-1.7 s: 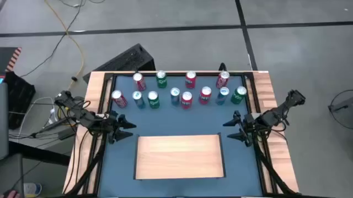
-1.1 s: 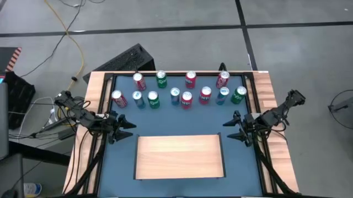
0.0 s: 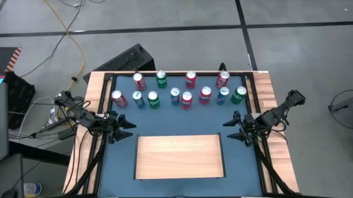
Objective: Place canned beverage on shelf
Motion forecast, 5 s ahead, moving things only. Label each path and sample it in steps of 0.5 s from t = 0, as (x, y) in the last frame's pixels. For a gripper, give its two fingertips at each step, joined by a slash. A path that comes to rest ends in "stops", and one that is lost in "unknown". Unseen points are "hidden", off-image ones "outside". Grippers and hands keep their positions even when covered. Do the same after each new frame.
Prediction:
robot's left gripper: (136, 127)/(132, 135) (136, 127)/(132, 135) (136, 126)/(133, 132) (136, 119)/(135, 124) (135, 115)/(134, 119) (132, 110)/(128, 113) (124, 100)/(118, 104) (117, 90)/(114, 95) (111, 81)/(108, 86) (110, 81)/(105, 87) (108, 74)/(114, 82)
robot's right gripper: (227, 136)/(223, 126) (227, 136)/(223, 126) (227, 135)/(223, 125) (227, 134)/(223, 125) (231, 131)/(226, 122) (230, 113)/(227, 109) (236, 97)/(237, 91) (236, 78)/(246, 71) (238, 57)/(249, 49) (199, 79)/(203, 67) (189, 78)/(193, 65)

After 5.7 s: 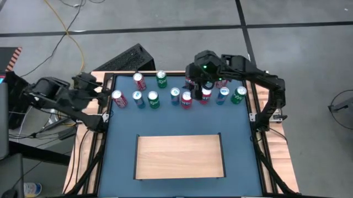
robot's left gripper: (105, 84)/(114, 91) (112, 89)/(120, 97) (111, 83)/(119, 91) (113, 91)/(120, 99) (111, 90)/(119, 97) (106, 91)/(115, 95) (113, 94)/(122, 99) (113, 94)/(122, 100) (115, 95)/(124, 101) (118, 95)/(124, 98) (118, 93)/(122, 95)
robot's right gripper: (182, 87)/(184, 75) (182, 85)/(184, 73) (181, 85)/(183, 73) (182, 82)/(184, 70) (182, 81)/(185, 70) (182, 81)/(185, 70) (182, 81)/(185, 69) (182, 81)/(185, 69) (182, 79)/(185, 68) (181, 79)/(184, 67) (179, 80)/(181, 68)

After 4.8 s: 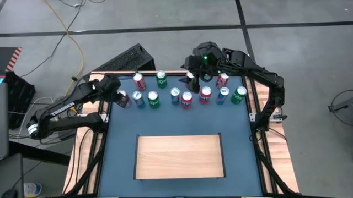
dark red soda can: (124, 99) (125, 99) (125, 99) (125, 99) (126, 99) (125, 95) (125, 89) (132, 85) (139, 91) (143, 96) (144, 99)
robot's left gripper: (119, 94)/(122, 96) (123, 93)/(129, 99) (116, 92)/(126, 99) (119, 93)/(128, 102) (120, 96)/(126, 103) (120, 93)/(126, 99) (117, 84)/(123, 91) (125, 80)/(131, 88) (134, 85)/(138, 95) (136, 89)/(140, 100) (138, 92)/(141, 103)
robot's right gripper: (179, 80)/(181, 68) (179, 80)/(181, 68) (179, 79)/(181, 67) (180, 79)/(182, 68) (180, 79)/(182, 68) (179, 78)/(181, 66) (172, 82)/(172, 70) (153, 101)/(153, 89) (147, 100)/(148, 85) (146, 104)/(147, 87) (145, 108)/(147, 92)

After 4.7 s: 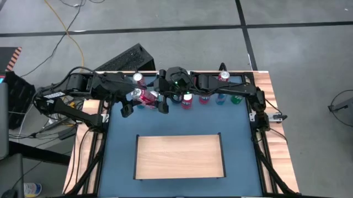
dark red soda can: (144, 97) (144, 101) (143, 104) (142, 107) (142, 115) (144, 129) (145, 143) (146, 155) (143, 161) (142, 164) (143, 168)
robot's left gripper: (138, 91)/(141, 101) (139, 94)/(142, 105) (142, 98)/(145, 109) (141, 98)/(145, 114) (137, 95)/(138, 112) (133, 93)/(134, 111) (131, 92)/(131, 110) (131, 91)/(131, 109) (129, 90)/(128, 108) stops
robot's right gripper: (146, 104)/(147, 87) (145, 108)/(146, 93) (147, 110)/(147, 98) (142, 113)/(142, 101) (140, 125)/(141, 113) (142, 132)/(143, 120) (145, 145)/(145, 132) (143, 161)/(143, 147) (142, 168)/(144, 154) (141, 170)/(144, 156) (142, 172)/(146, 158)

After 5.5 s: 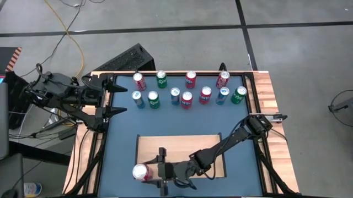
robot's left gripper: (128, 91)/(127, 109) (128, 91)/(127, 109) (128, 91)/(127, 109) (128, 91)/(127, 109) (128, 91)/(127, 109) (128, 91)/(127, 109) (128, 92)/(127, 110) (123, 87)/(127, 104) (121, 77)/(128, 92) (127, 73)/(136, 86) (130, 68)/(137, 80)
robot's right gripper: (142, 179)/(143, 164) (140, 177)/(141, 163) (140, 174)/(142, 160) (141, 174)/(143, 160) (142, 176)/(144, 161) (144, 178)/(147, 160) (157, 175)/(160, 157) (171, 124)/(179, 109) (192, 85)/(202, 72) (217, 68)/(228, 60) (219, 72)/(230, 66)

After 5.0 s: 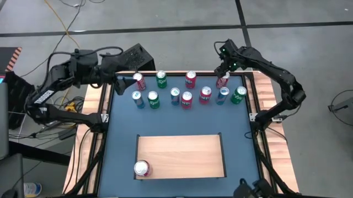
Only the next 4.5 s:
dark red soda can: (222, 80) (222, 80) (222, 80) (222, 80) (222, 79) (221, 76) (217, 74) (207, 80) (193, 100) (179, 112)
robot's right gripper: (219, 72)/(230, 66) (219, 76)/(229, 70) (217, 80)/(227, 74) (218, 78)/(226, 74) (220, 77)/(225, 74) (220, 71)/(225, 69) (217, 68)/(223, 65) (206, 78)/(211, 73) (194, 98)/(199, 92) (181, 109)/(186, 104)

